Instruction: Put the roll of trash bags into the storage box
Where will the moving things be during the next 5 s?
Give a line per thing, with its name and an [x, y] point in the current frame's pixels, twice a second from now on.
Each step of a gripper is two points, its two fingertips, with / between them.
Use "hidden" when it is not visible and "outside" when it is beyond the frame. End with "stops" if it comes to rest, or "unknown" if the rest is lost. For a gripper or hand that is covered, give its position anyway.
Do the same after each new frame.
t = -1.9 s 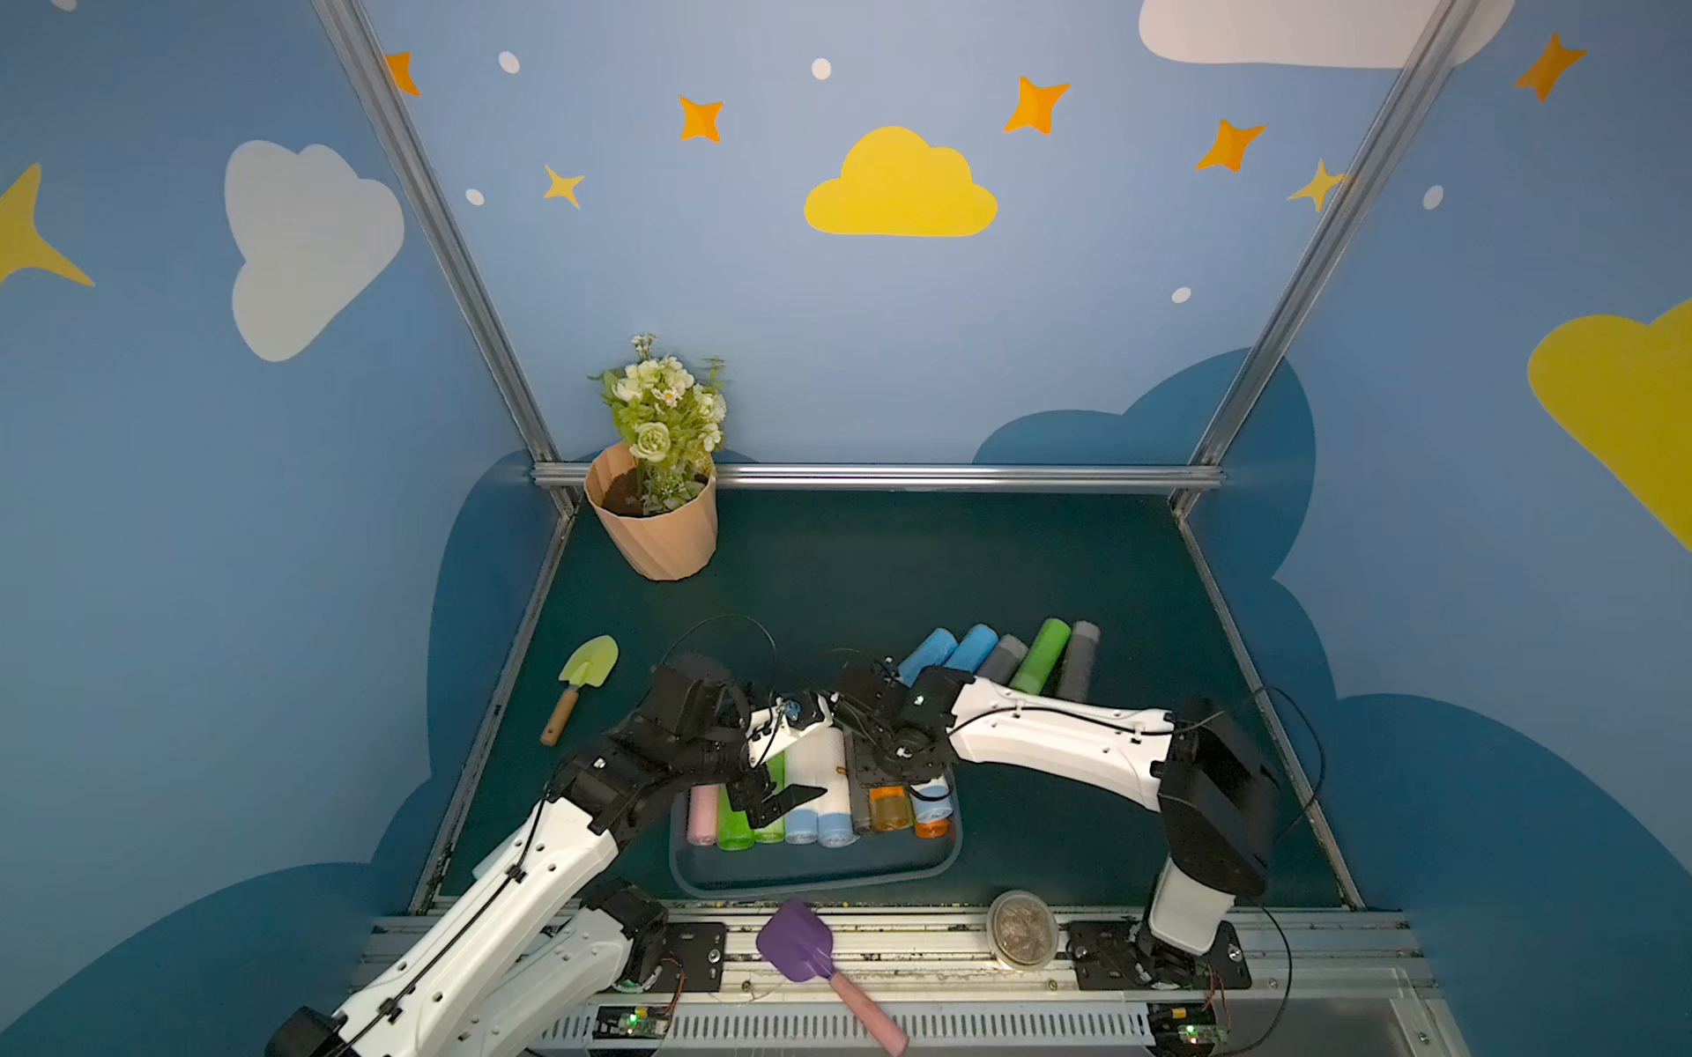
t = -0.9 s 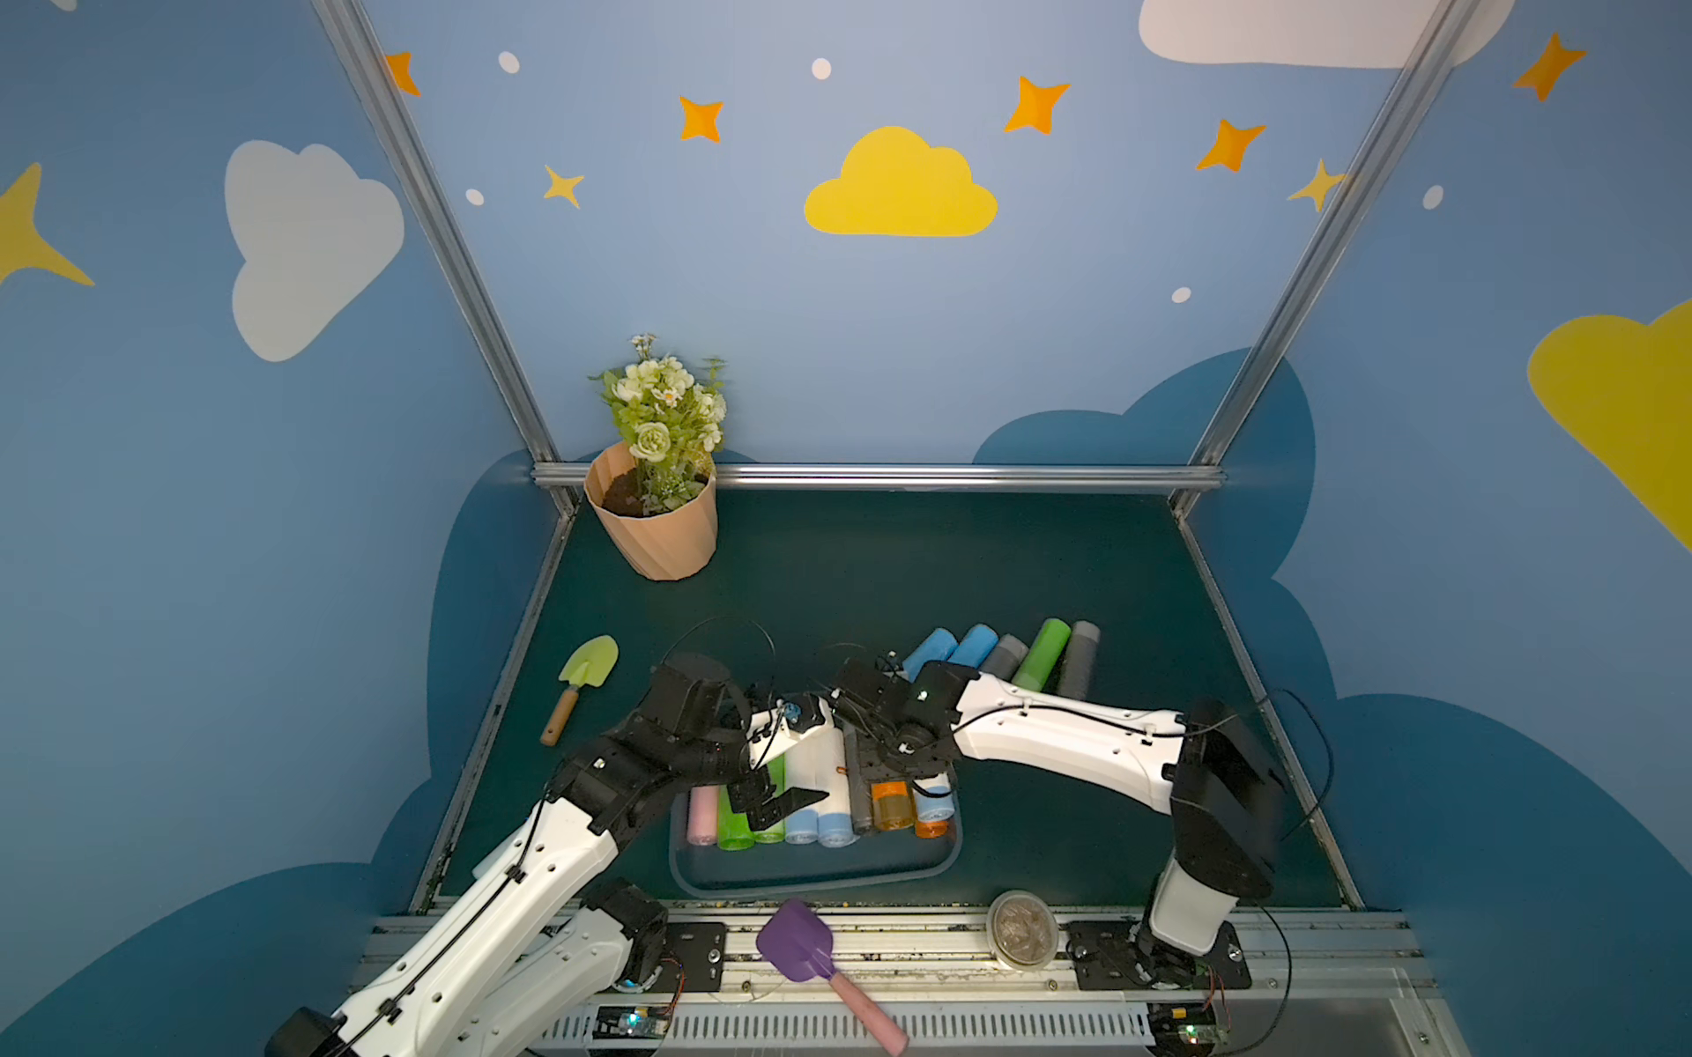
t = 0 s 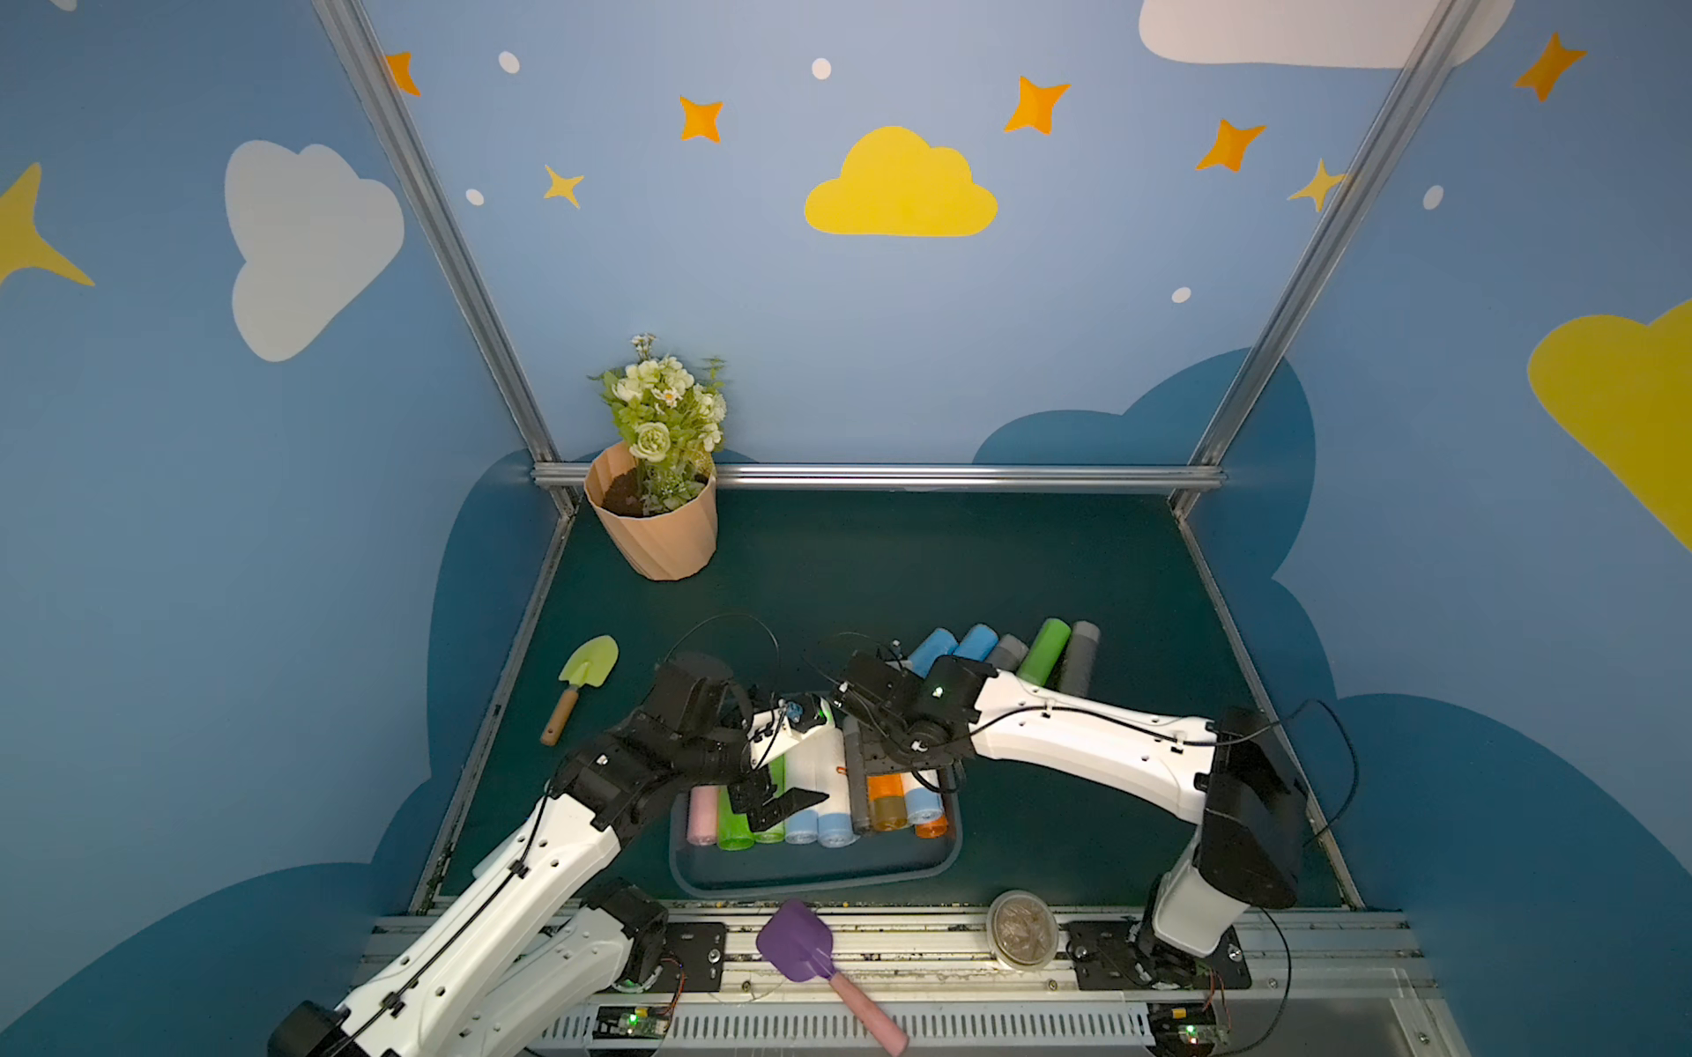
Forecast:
gray trash bag roll: [1076, 663] [1076, 663] [1076, 663] [1076, 663] [1076, 666] [1076, 669] [1079, 670] [1080, 672] [1061, 673] [1013, 689] [953, 711]
robot's left gripper: [807, 716]/[823, 794] [807, 716]/[824, 794] [812, 704]/[831, 781] [831, 684]/[856, 761] [868, 687]/[890, 762] [870, 688]/[890, 766] [869, 695]/[887, 773] [867, 694]/[885, 773] [855, 695]/[872, 776] [825, 719]/[849, 803] [780, 749]/[823, 804]
robot's right gripper: [871, 753]/[903, 749] [878, 738]/[911, 735] [933, 715]/[968, 717] [1022, 682]/[1057, 692] [1085, 667]/[1117, 681] [1064, 665]/[1093, 675] [1061, 670]/[1087, 678] [1077, 674]/[1093, 678] [1050, 675]/[1068, 678] [999, 696]/[1018, 698] [923, 718]/[942, 717]

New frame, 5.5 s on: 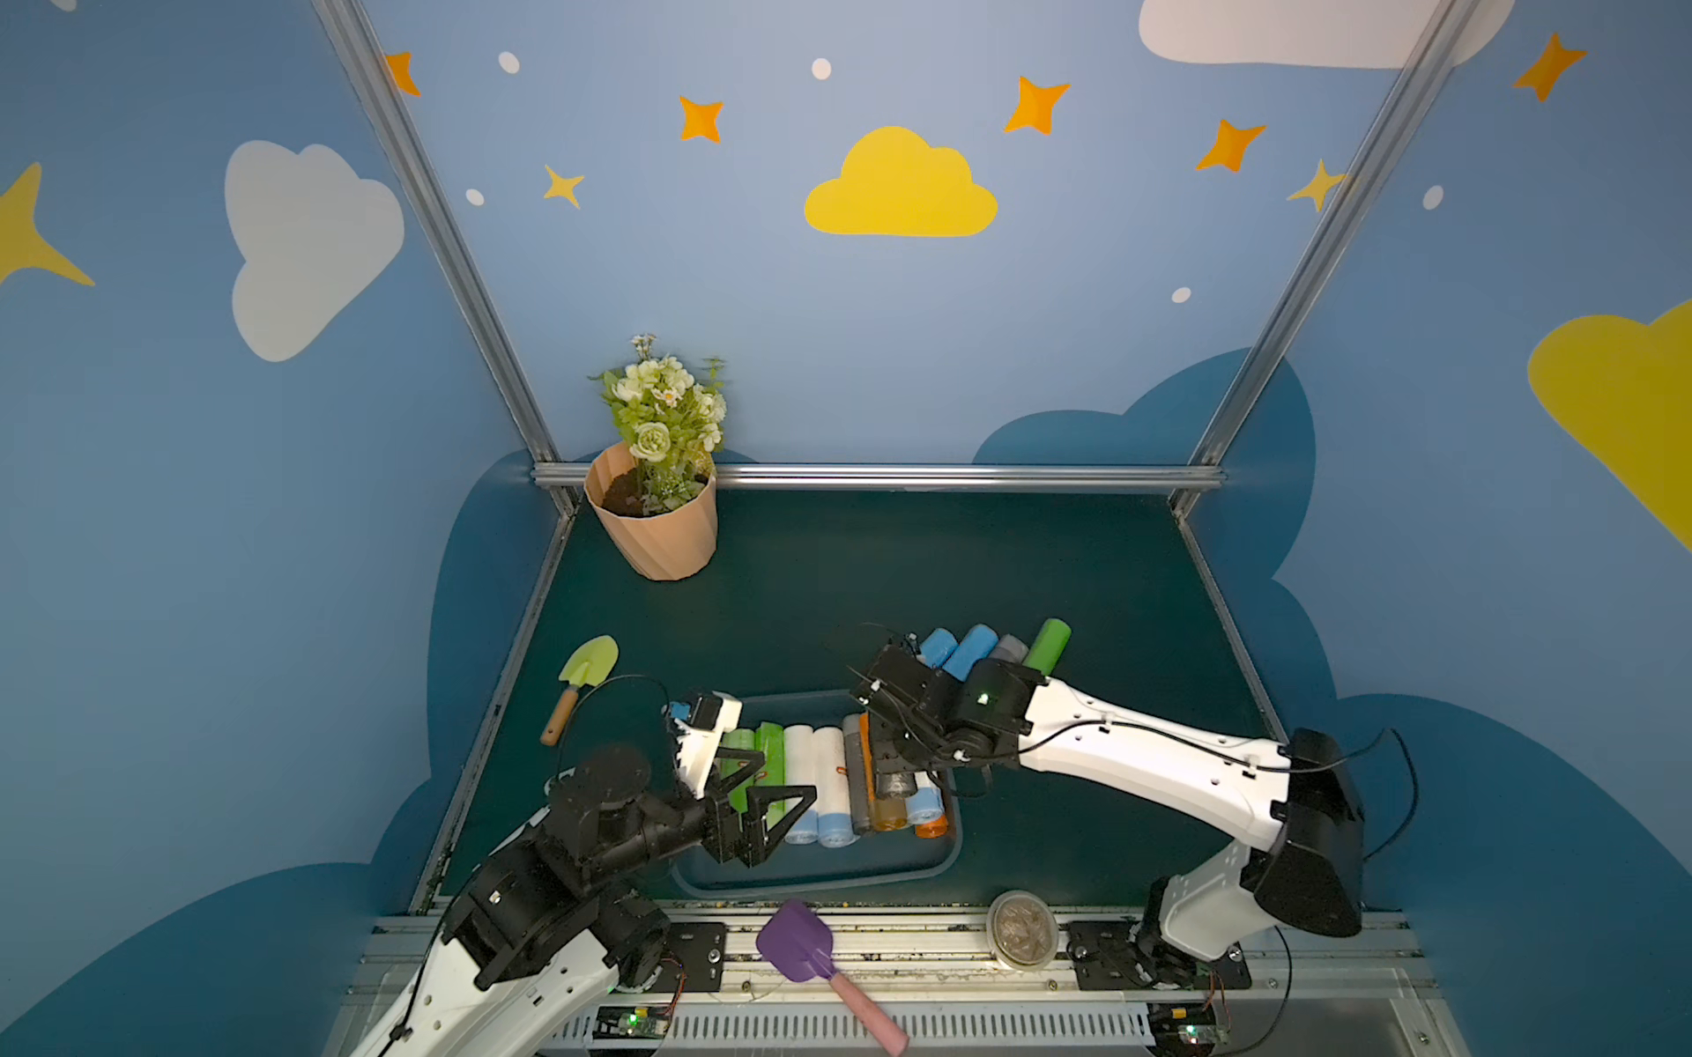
gray trash bag roll: [891, 735] [851, 769] stops
robot's left gripper: [769, 756]/[814, 797] [773, 767]/[816, 812] [773, 794]/[814, 848] [766, 793]/[810, 843] [768, 795]/[813, 845] [774, 801]/[818, 853] [779, 803]/[821, 857] [776, 794]/[818, 853] [787, 764]/[845, 811] [857, 730]/[918, 760] [897, 697]/[958, 731]
robot's right gripper: [877, 747]/[896, 746] [842, 773]/[860, 772] [841, 779]/[861, 778] [840, 784]/[860, 782] [836, 785]/[859, 783] [833, 787]/[861, 784] [833, 787]/[861, 783] [835, 769]/[864, 764] [903, 719]/[939, 719] [1054, 660]/[1092, 678] [1042, 633]/[1073, 651]

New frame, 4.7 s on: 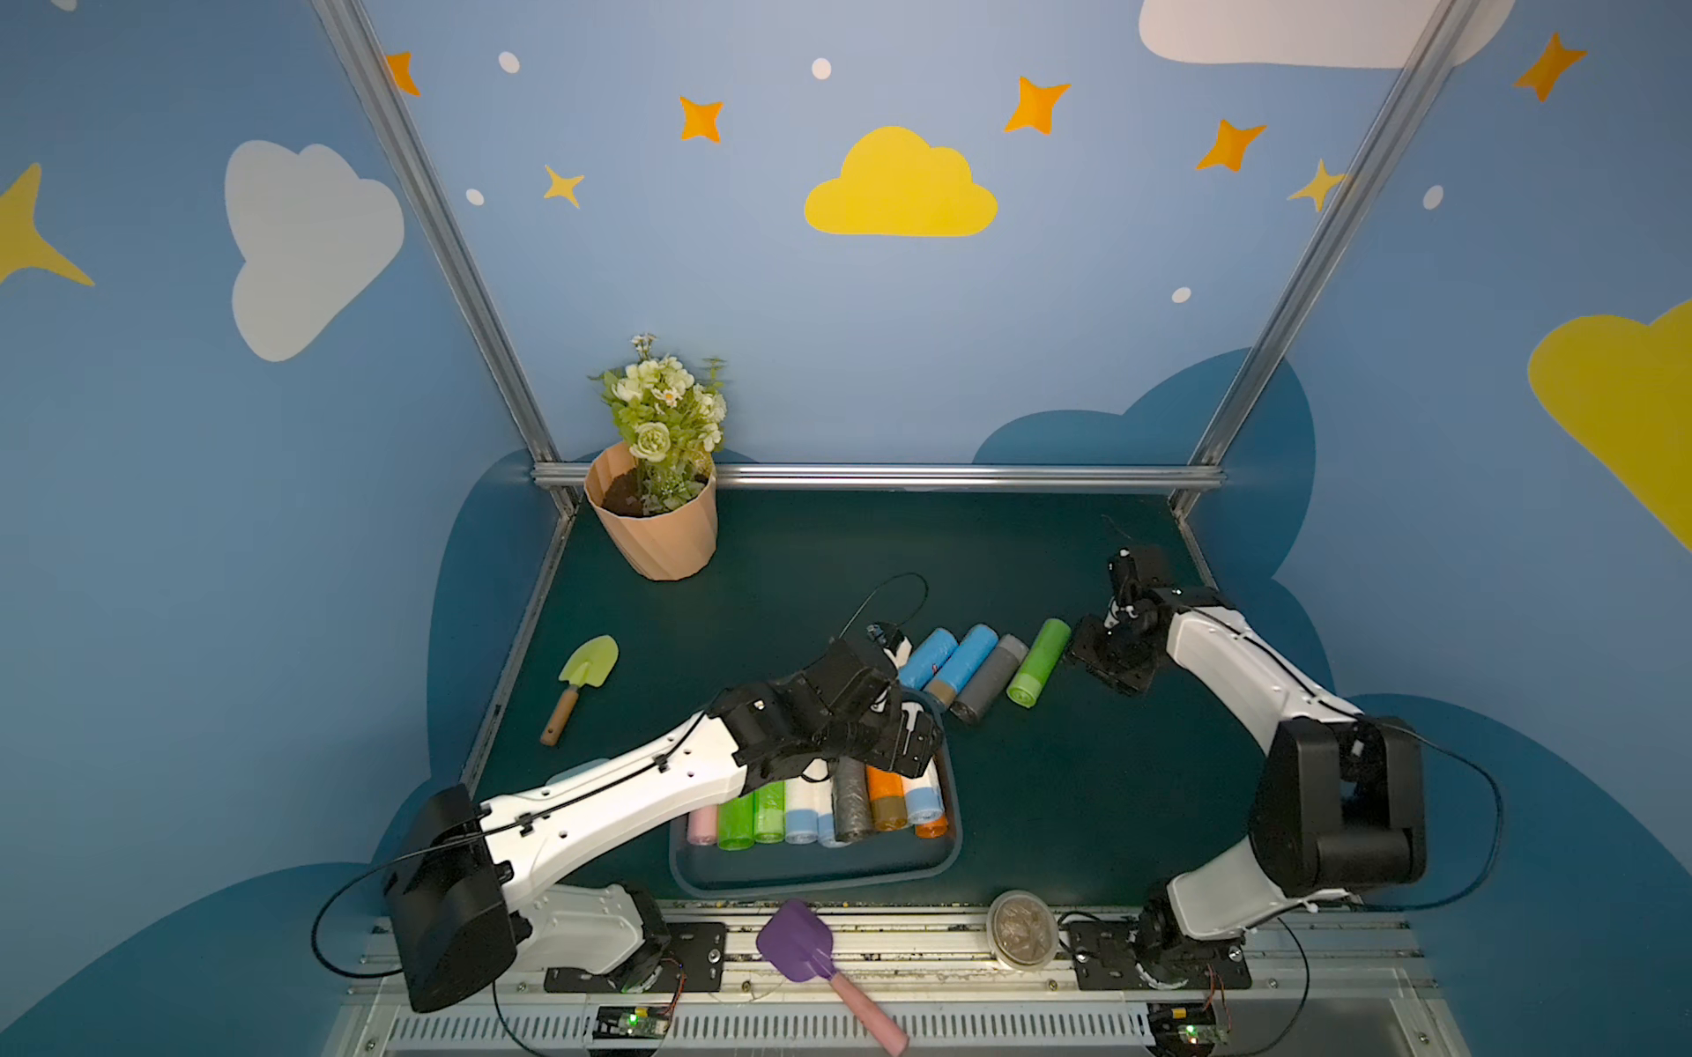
green trash bag roll: [1039, 661] [1039, 661] [1047, 663] [1034, 676] [1020, 690] [1004, 698] [998, 700] [1001, 697] [1004, 693] [977, 699] [852, 688]
robot's left gripper: [878, 712]/[940, 742] [894, 698]/[955, 733] [891, 704]/[946, 737] [929, 710]/[987, 753] [971, 685]/[1024, 719] [976, 690]/[1013, 706] [988, 696]/[1015, 707] [993, 704]/[1023, 716] [1000, 703]/[1018, 710] [979, 713]/[994, 718] [858, 684]/[875, 685]
robot's right gripper: [1061, 658]/[1095, 677] [1038, 633]/[1069, 650] [1041, 639]/[1058, 649] [1050, 644]/[1064, 652] [1022, 655]/[1037, 660] [989, 672]/[1003, 676] [986, 671]/[1001, 675] [991, 668]/[1005, 672] [994, 662]/[1009, 667] [989, 648]/[1027, 661] [987, 673]/[1028, 685]

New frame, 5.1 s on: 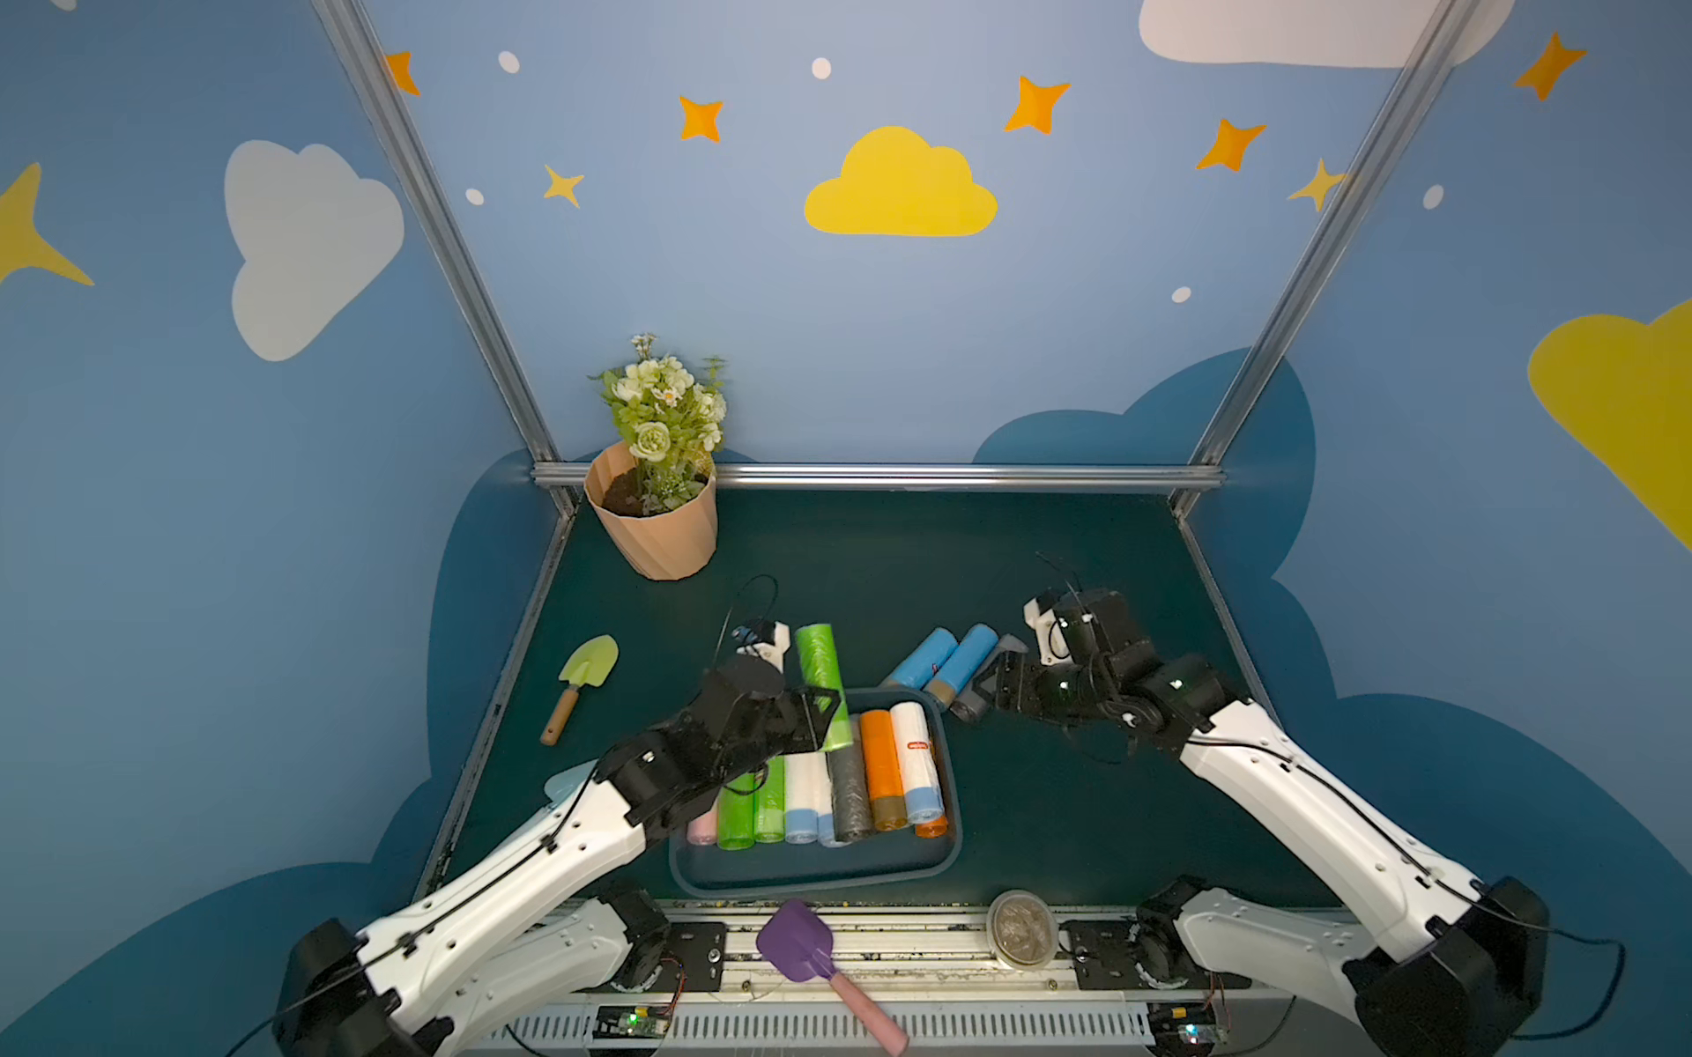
green trash bag roll: [822, 684] [815, 734] [810, 775] stops
robot's left gripper: [821, 700]/[837, 700] [794, 780]/[810, 779] [808, 787]/[823, 786] [807, 788]/[822, 788] [805, 787]/[826, 787] [801, 784]/[830, 784] [790, 734]/[842, 744] [888, 700]/[948, 728] [902, 701]/[962, 736] stops
robot's right gripper: [973, 684]/[1013, 694] [891, 740]/[935, 739] [880, 757]/[926, 753] [881, 758]/[926, 754] [884, 759]/[929, 755] [919, 732]/[966, 735] [987, 685]/[1035, 701] [994, 666]/[1039, 685] [983, 662]/[1020, 678] [989, 665]/[1011, 675] [1002, 673]/[1018, 679]

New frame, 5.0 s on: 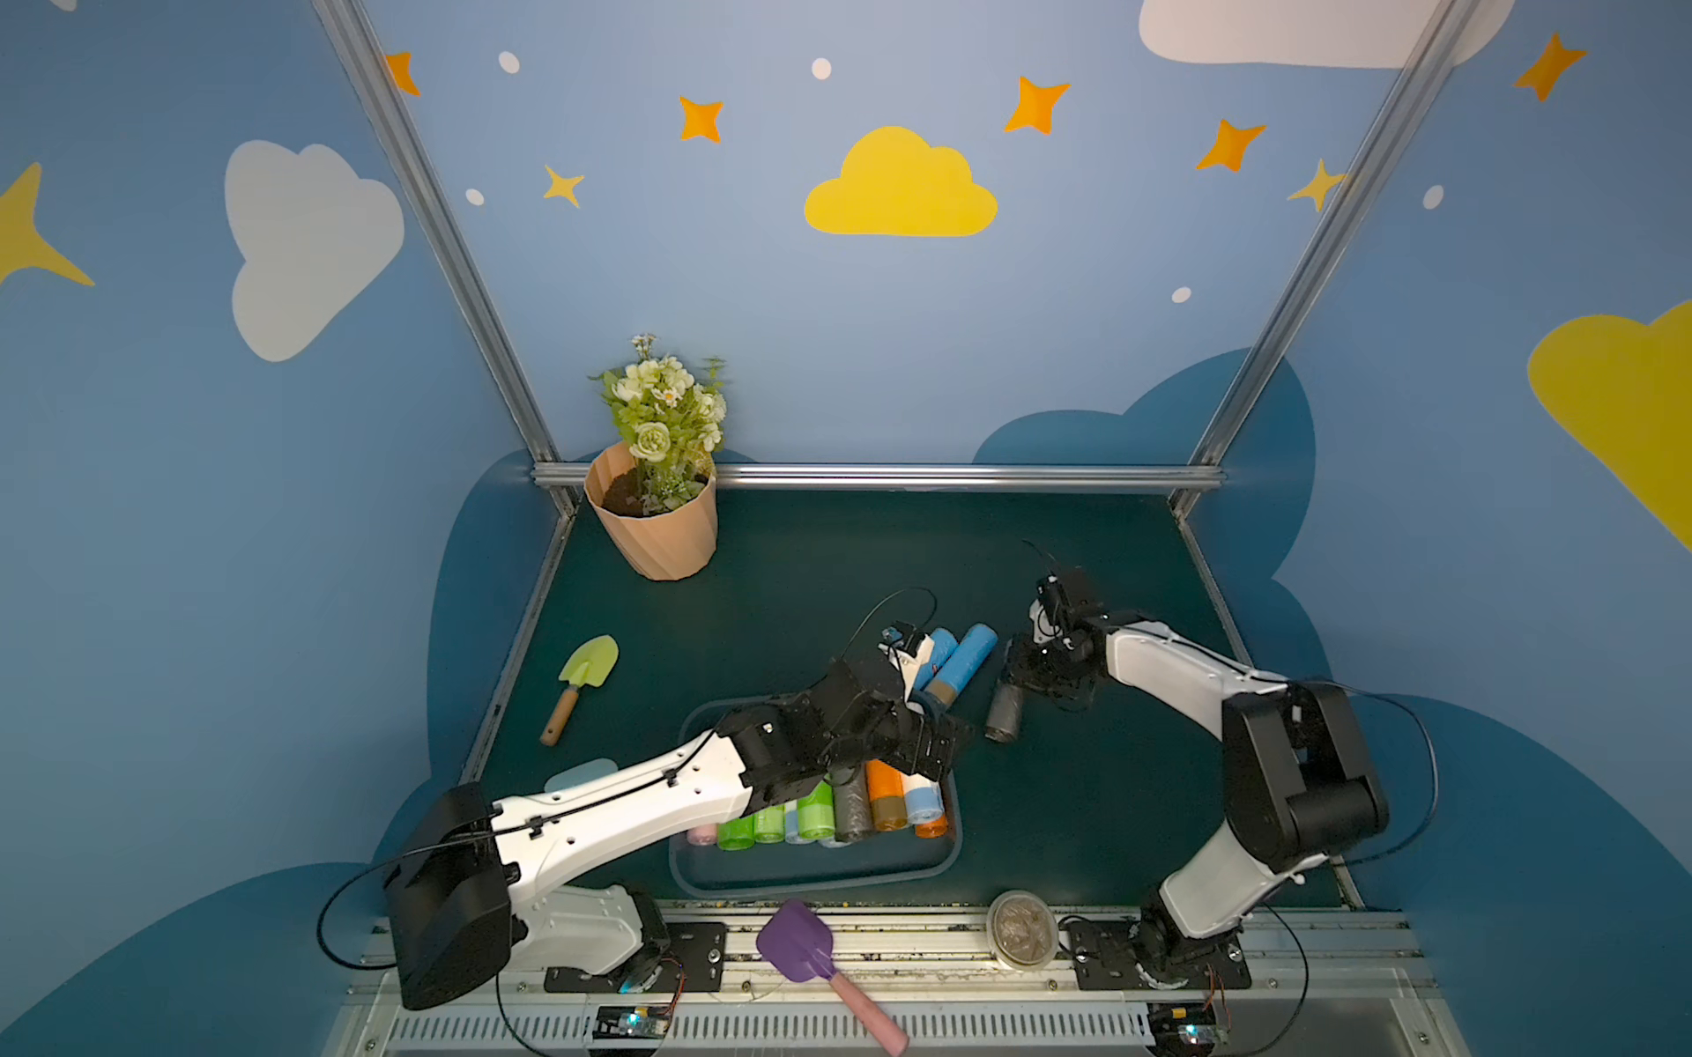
gray trash bag roll: [1010, 692] [997, 676] [982, 688] [984, 690] [986, 690] [945, 686] [847, 702] [766, 756] [774, 774] stops
robot's left gripper: [910, 699]/[970, 734] [933, 706]/[990, 731] [951, 696]/[1002, 714] [971, 701]/[1002, 712] [977, 703]/[1001, 712] [951, 700]/[975, 708] [825, 716]/[851, 719] [756, 782]/[784, 778] [765, 791]/[793, 787] stops
robot's right gripper: [1000, 674]/[1017, 680] [987, 657]/[1001, 661] [971, 671]/[985, 675] [972, 671]/[986, 674] [976, 665]/[1003, 671] [977, 666]/[1022, 675] [928, 711]/[970, 706] [882, 740]/[924, 728] stops

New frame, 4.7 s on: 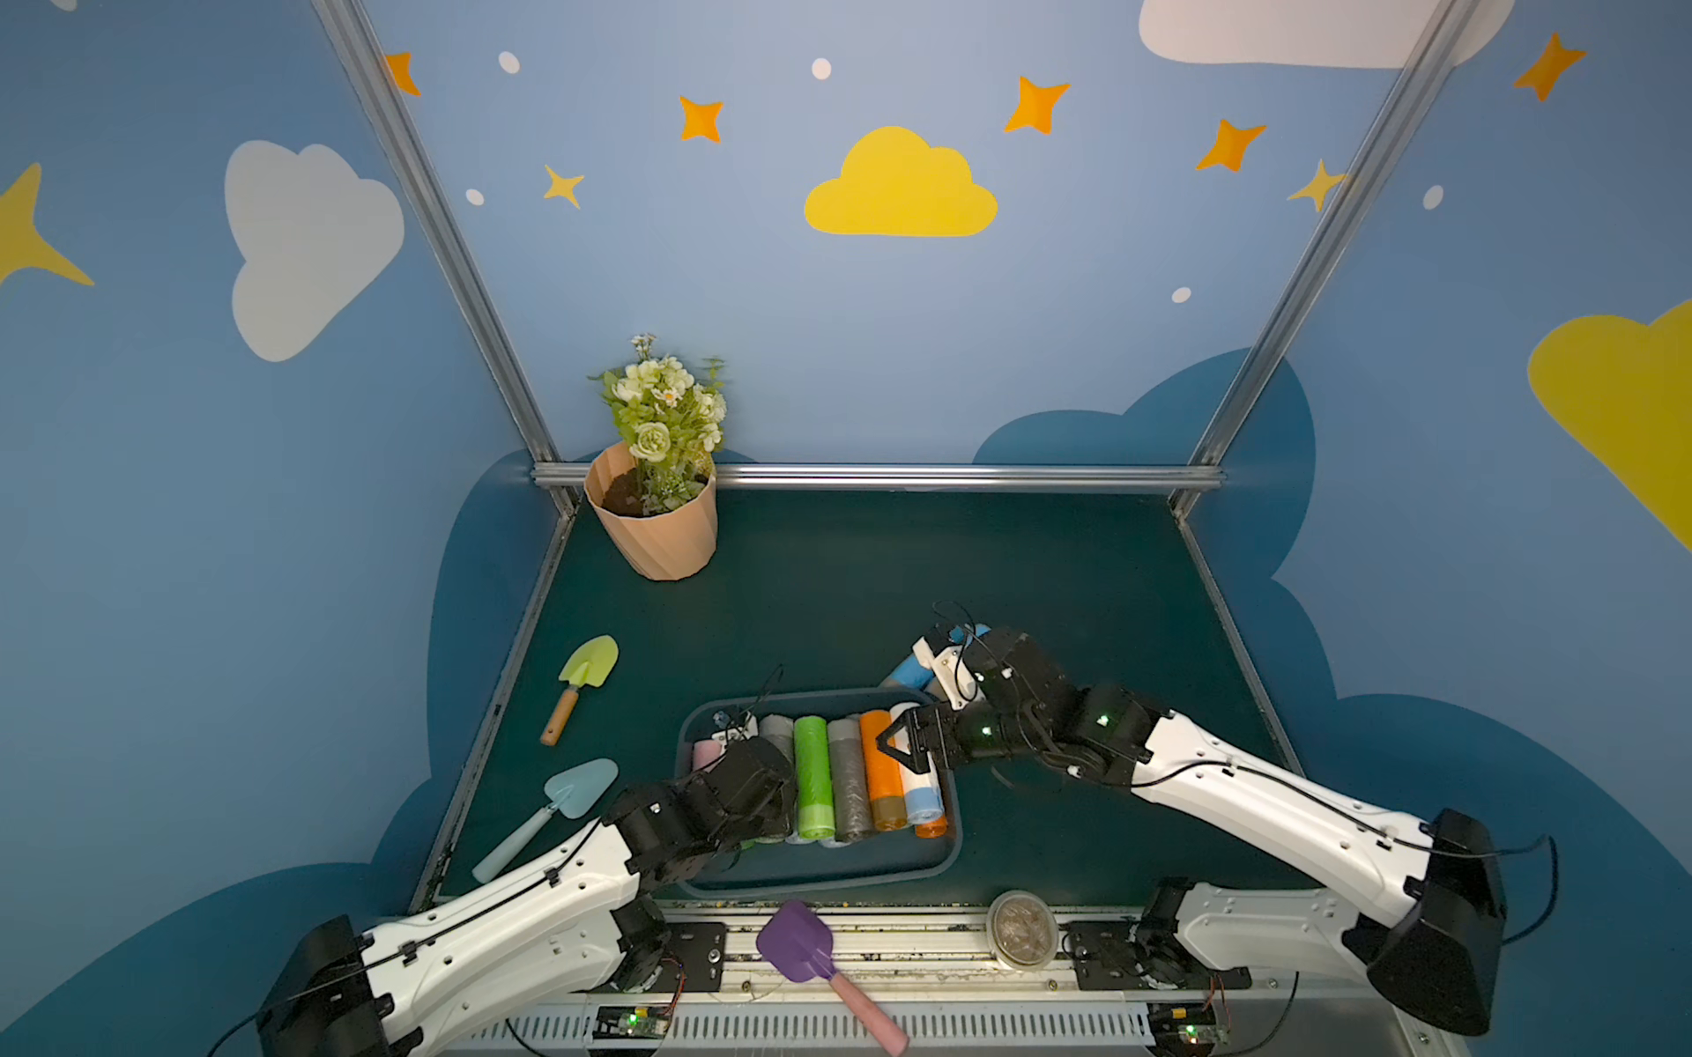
blue trash bag roll: [962, 663] [962, 663] [962, 663] [962, 663] [962, 663] [967, 663] [976, 669] [1018, 676] [1005, 684] [994, 690] [991, 695]
robot's left gripper: [767, 796]/[795, 793] [763, 797]/[797, 794] [762, 772]/[804, 769] [816, 722]/[875, 731] [887, 705]/[944, 735] [904, 701]/[960, 736] [905, 703]/[961, 740] [926, 705]/[982, 741] [943, 697]/[997, 726] [962, 698]/[1009, 719] [984, 700]/[1019, 715]
robot's right gripper: [879, 743]/[922, 731] [890, 735]/[936, 726] [950, 691]/[997, 700] [962, 676]/[1008, 691] [962, 652]/[1002, 667] [962, 642]/[993, 656] [971, 643]/[989, 651] [1011, 653]/[1025, 659] [1000, 654]/[1013, 659] [985, 664]/[998, 667] [982, 666]/[997, 670]

